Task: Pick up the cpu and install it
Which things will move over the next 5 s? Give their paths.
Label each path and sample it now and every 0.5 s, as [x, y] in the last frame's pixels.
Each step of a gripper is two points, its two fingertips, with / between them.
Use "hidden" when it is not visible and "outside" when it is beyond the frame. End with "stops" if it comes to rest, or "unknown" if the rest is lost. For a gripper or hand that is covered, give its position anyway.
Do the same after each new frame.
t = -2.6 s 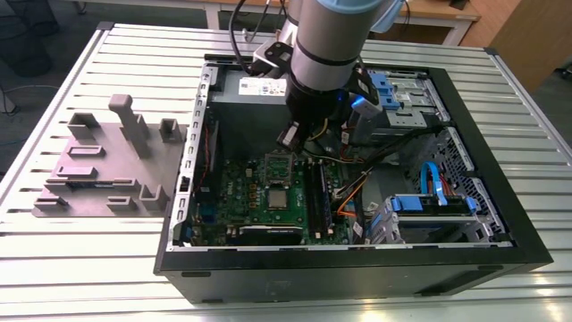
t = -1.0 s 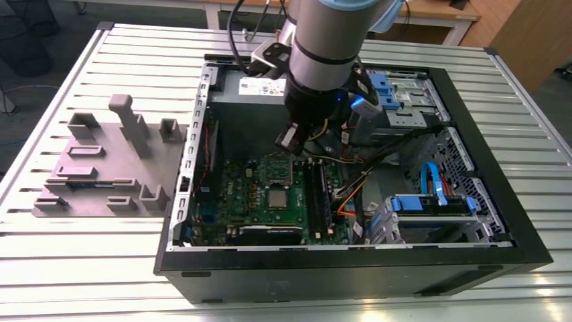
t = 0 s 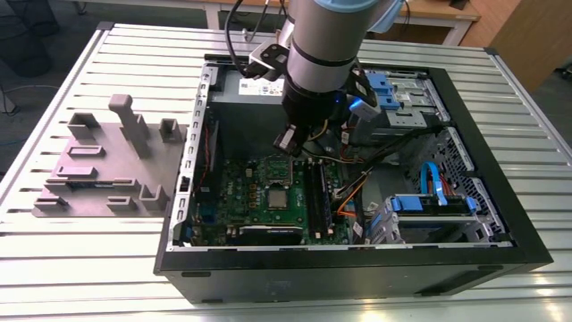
metal CPU socket load plate: [278, 169] [278, 170] [278, 170] [278, 171] [278, 171] [278, 172] [278, 173] [278, 174] [278, 175] [278, 177] [278, 183]
gripper: [296, 155]/[296, 155] [296, 155]/[296, 155] [296, 157]/[296, 157] [296, 158]/[296, 158] [296, 159]/[296, 159] [296, 161]/[296, 161] [296, 162]/[296, 162] [297, 164]/[296, 164] [297, 165]/[297, 165] stops

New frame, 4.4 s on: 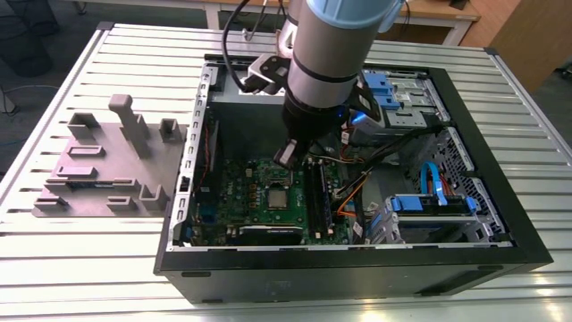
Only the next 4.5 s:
metal CPU socket load plate: [278, 176] [278, 182] [278, 188] [278, 193] [278, 199] stops
gripper: [297, 167]/[297, 167] [297, 169]/[297, 169] [297, 171]/[297, 171] [296, 172]/[296, 173] [289, 174]/[289, 175] [285, 178]/[284, 178] [284, 178]/[284, 178] [284, 178]/[284, 178] [284, 178]/[284, 178] [289, 178]/[289, 178]

